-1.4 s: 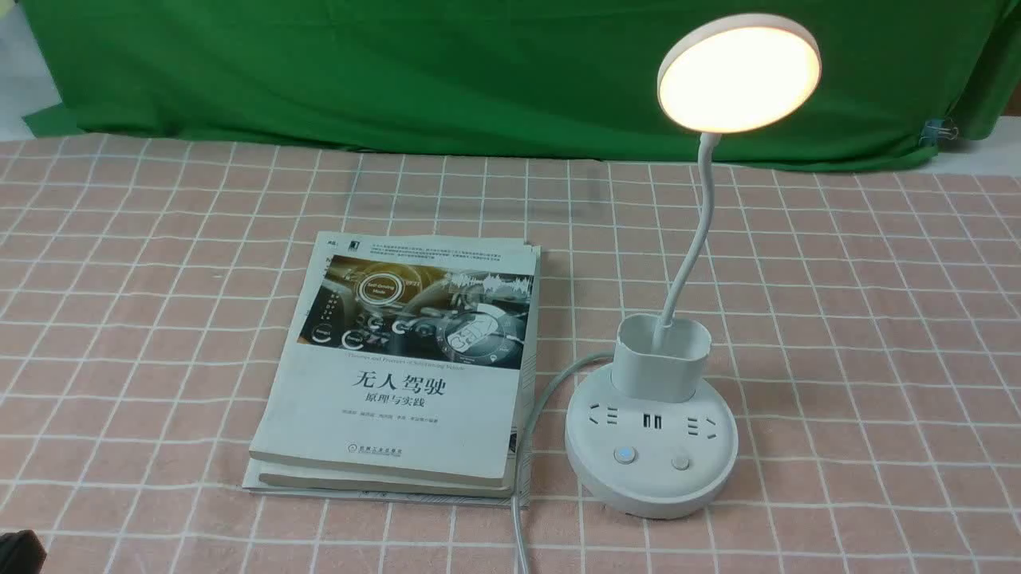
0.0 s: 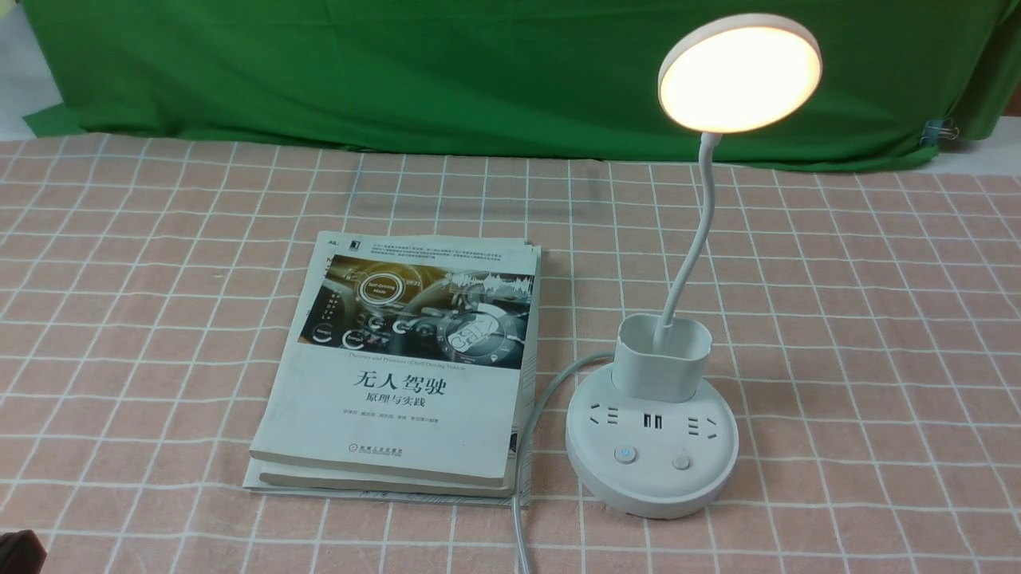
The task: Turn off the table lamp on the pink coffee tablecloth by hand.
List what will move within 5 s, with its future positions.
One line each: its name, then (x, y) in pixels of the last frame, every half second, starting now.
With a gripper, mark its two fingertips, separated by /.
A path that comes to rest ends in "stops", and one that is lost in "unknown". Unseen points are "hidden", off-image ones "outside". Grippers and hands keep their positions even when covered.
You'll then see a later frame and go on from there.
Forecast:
robot's right gripper: outside outside (1004, 433)/(1013, 432) (753, 490)/(760, 487) (665, 417)/(672, 414) (655, 424)/(660, 422) (657, 400)/(662, 399) (656, 406)/(661, 405) (657, 392)/(662, 390) (661, 397)/(666, 396) (662, 375)/(667, 373)

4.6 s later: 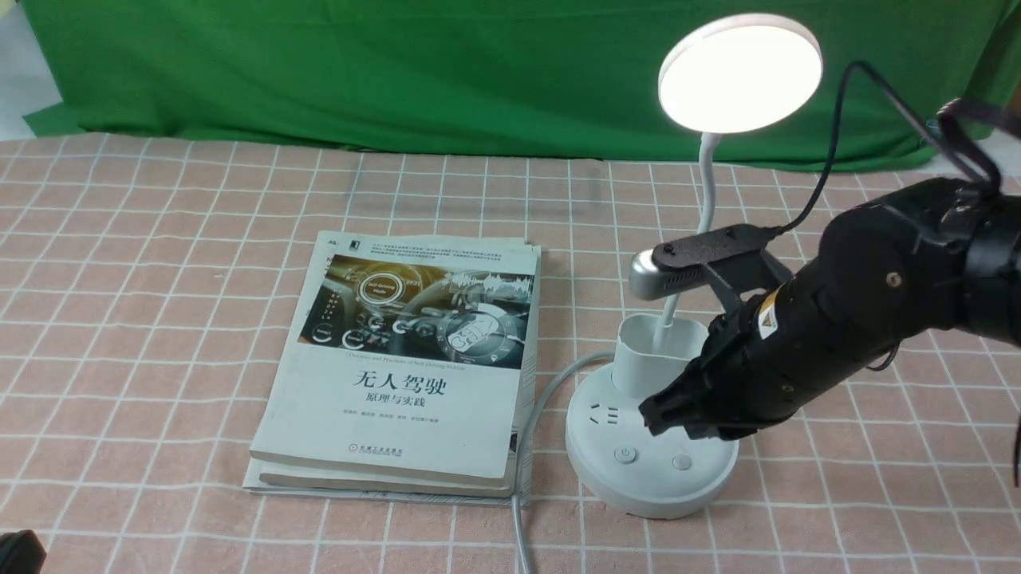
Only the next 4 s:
robot's right gripper: (666, 376)/(671, 375) (657, 398)/(661, 396) (668, 387)/(673, 385) (794, 362)/(802, 359) (955, 333)/(961, 331) outside outside outside outside

